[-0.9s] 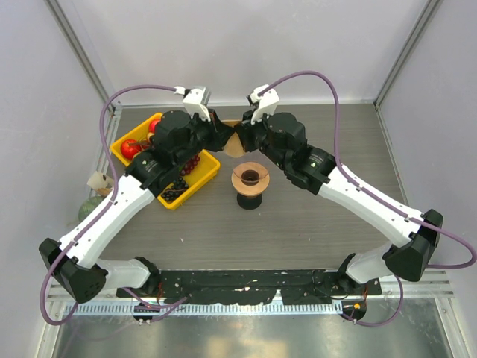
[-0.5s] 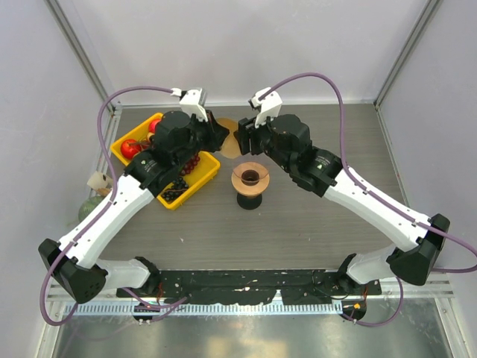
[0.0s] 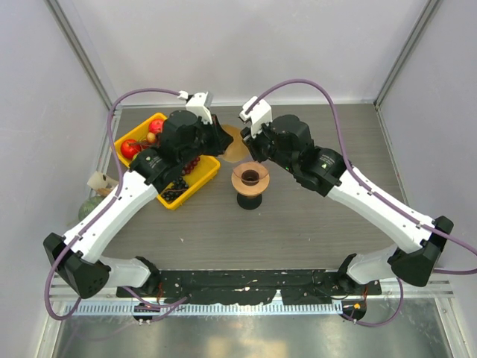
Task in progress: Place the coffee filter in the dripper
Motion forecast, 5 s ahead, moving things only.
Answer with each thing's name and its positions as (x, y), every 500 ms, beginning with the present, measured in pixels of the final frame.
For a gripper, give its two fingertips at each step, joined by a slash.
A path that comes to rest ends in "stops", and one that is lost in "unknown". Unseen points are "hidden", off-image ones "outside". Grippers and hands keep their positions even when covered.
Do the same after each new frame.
brown paper coffee filter: (234, 144) (247, 139) (249, 151) (250, 160) (251, 165) stops
robot's left gripper: (231, 137)/(231, 137) (227, 142)/(248, 148) (212, 142)/(229, 156) (207, 142)/(224, 150) (204, 144)/(221, 149) (197, 146)/(215, 150) (187, 146)/(205, 144) (181, 145)/(198, 140) (181, 145)/(198, 141) (181, 146)/(199, 142) (180, 148)/(198, 146)
robot's right gripper: (244, 140)/(251, 135) (255, 128)/(256, 127) (262, 140)/(263, 139) (263, 153)/(263, 153) (258, 155)/(270, 148) (256, 158)/(259, 154) (250, 169)/(253, 164) (247, 175)/(250, 170) (248, 175)/(251, 170) (247, 171)/(250, 164) (248, 165)/(252, 158)

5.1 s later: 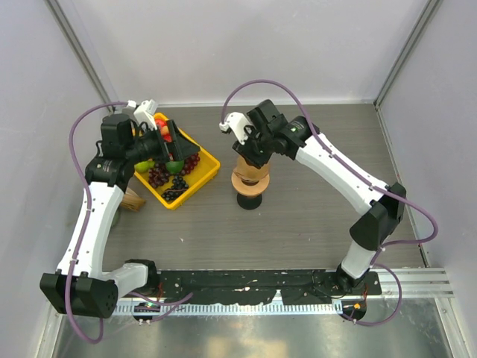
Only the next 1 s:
robot's left gripper: (180, 149)/(199, 147) (194, 142)/(213, 145) (167, 136)/(189, 142)
robot's right gripper: (248, 164)/(252, 157) (265, 139)/(272, 131) (305, 141)/(316, 138)

